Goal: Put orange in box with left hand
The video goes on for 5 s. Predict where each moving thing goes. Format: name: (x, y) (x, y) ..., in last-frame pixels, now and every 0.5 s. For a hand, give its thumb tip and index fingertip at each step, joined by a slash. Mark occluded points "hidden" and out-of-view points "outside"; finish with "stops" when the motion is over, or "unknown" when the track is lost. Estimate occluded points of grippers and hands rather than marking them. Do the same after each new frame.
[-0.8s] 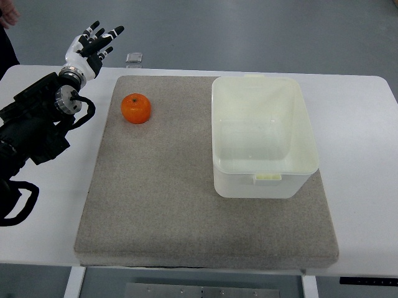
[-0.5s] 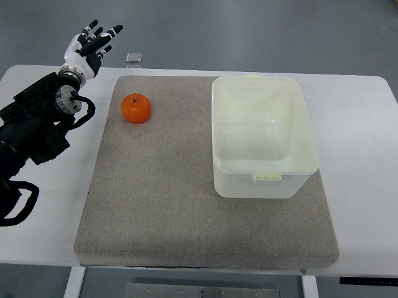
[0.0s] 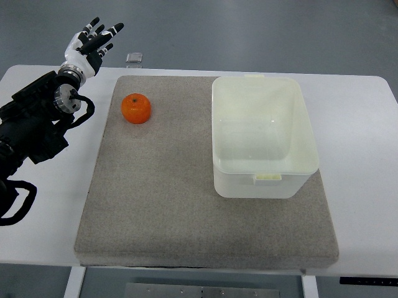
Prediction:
left robot hand: (123, 25)/(98, 18) (139, 25)/(116, 11) (141, 50)/(136, 27) (143, 75)/(156, 43) (145, 100)/(176, 60) (131, 114)/(169, 81) (121, 120)/(158, 91) (121, 127)/(157, 98) (124, 130)/(159, 102) (127, 129)/(156, 106) (128, 125)/(149, 108)

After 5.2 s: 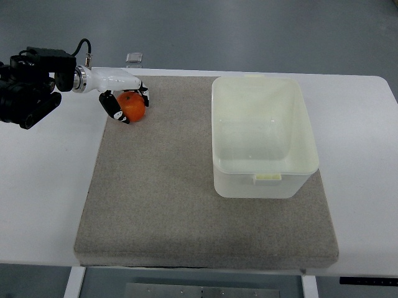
orange: (131, 107) (134, 77) (163, 63) (199, 81) (235, 99) (270, 116) (264, 114) (260, 114) (258, 117) (258, 124) (259, 125)
left robot hand: (129, 123)/(148, 106) (134, 95)/(151, 75) (163, 83)/(182, 60) (196, 101)/(219, 81) (228, 119)/(256, 101) (260, 136)/(292, 121) (255, 134)/(289, 117) (249, 124)/(286, 100) (240, 104)/(284, 68) (205, 61)/(245, 13) (172, 30)/(166, 0)

